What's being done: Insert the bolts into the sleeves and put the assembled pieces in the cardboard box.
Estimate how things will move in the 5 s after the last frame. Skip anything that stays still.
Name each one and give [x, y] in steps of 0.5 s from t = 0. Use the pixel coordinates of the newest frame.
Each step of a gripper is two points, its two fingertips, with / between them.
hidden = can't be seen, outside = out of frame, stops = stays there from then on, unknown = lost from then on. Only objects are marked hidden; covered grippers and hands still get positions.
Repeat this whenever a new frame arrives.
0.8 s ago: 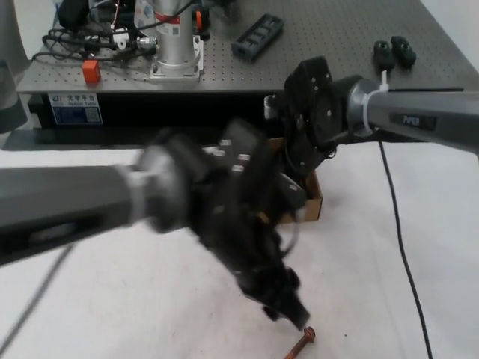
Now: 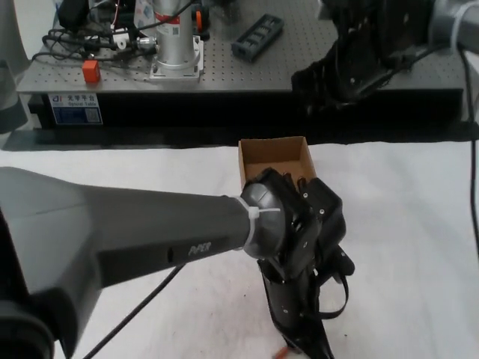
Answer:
copper bolt: [289, 348] [188, 314] [144, 298] [137, 293] [164, 252] [223, 169] [242, 128] [242, 127] [244, 125] [261, 122] [283, 117]
black sleeve: hidden [257, 236] hidden hidden hidden hidden [245, 225] [242, 201] [245, 187] [262, 150] [283, 108]
left gripper: [328, 358]/[296, 349] [203, 316]/[189, 308] [149, 296]/[143, 289] [142, 292]/[136, 285] [171, 249]/[165, 241] [232, 158]/[227, 151] [251, 114]/[245, 109] [251, 112]/[246, 108] [253, 111]/[247, 106] [252, 109]/[240, 104] [250, 107]/[231, 101]
right gripper: [311, 109]/[295, 82] [273, 196]/[282, 179] [254, 241]/[273, 227] [248, 258]/[266, 241] [263, 241]/[274, 227] [273, 228]/[273, 220] [238, 224]/[241, 219] [234, 198]/[238, 194] [237, 183]/[241, 179] [254, 147]/[258, 143] [275, 107]/[278, 102]

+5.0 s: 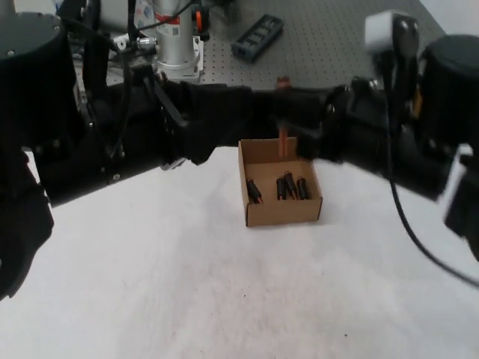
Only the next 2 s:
copper bolt: [283, 117] [271, 157] [264, 189] stops
black sleeve: [283, 108] [269, 148] [264, 189] stops
left gripper: [250, 107]/[231, 101] [207, 168]/[195, 145] [158, 281]/[142, 261] [122, 324]/[112, 308] [93, 357]/[88, 346]
right gripper: [275, 107]/[278, 102] [266, 150]/[265, 142] [266, 176]/[252, 161] [325, 271]/[317, 258] [373, 347]/[369, 336]

